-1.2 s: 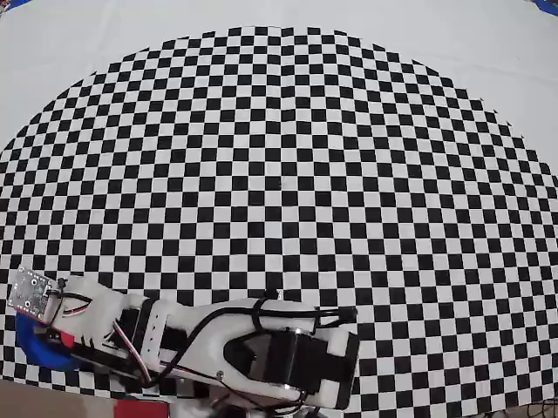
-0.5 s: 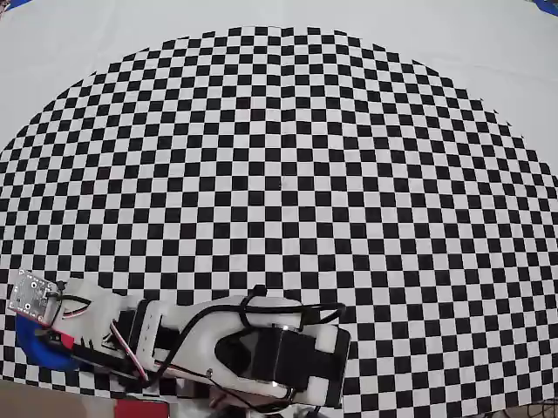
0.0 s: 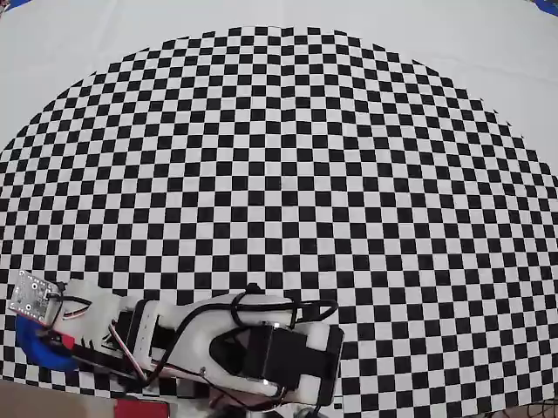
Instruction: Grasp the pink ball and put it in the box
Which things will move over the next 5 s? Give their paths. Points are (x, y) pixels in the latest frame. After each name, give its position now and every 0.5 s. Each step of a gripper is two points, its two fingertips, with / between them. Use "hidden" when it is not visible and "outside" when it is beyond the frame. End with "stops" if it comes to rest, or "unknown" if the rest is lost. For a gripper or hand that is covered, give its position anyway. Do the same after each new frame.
gripper: (32, 294)/(29, 309) (32, 295)/(29, 309) (29, 293)/(26, 308) (29, 293)/(26, 308) (29, 293)/(26, 308) (29, 293)/(25, 313) (28, 293)/(24, 328) (16, 240)/(5, 275) (44, 143)/(35, 150) (177, 91)/(177, 91) (259, 133)/(259, 132)

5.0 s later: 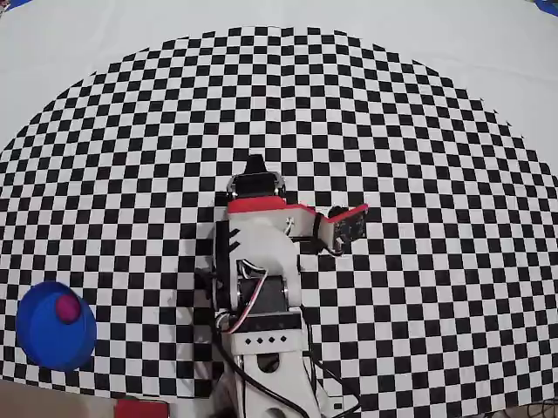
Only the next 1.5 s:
gripper: (259, 133)/(259, 132) (272, 172)/(272, 172) (274, 186)/(274, 186) (274, 187)/(274, 187)

